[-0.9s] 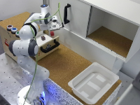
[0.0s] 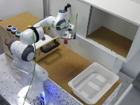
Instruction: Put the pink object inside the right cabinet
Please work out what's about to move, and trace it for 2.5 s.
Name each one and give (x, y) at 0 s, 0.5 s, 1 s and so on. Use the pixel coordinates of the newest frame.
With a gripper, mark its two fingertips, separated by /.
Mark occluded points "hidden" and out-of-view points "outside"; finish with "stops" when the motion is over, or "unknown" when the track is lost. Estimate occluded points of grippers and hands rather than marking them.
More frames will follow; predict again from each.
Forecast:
pink block: (66, 42) (76, 45) (86, 44) (95, 40) (100, 39) (102, 39)
gripper: (68, 39)/(65, 39) (77, 43)/(74, 42) (87, 43)/(85, 42) (96, 40)/(94, 39) (102, 39)/(99, 38) (105, 39)/(102, 38)

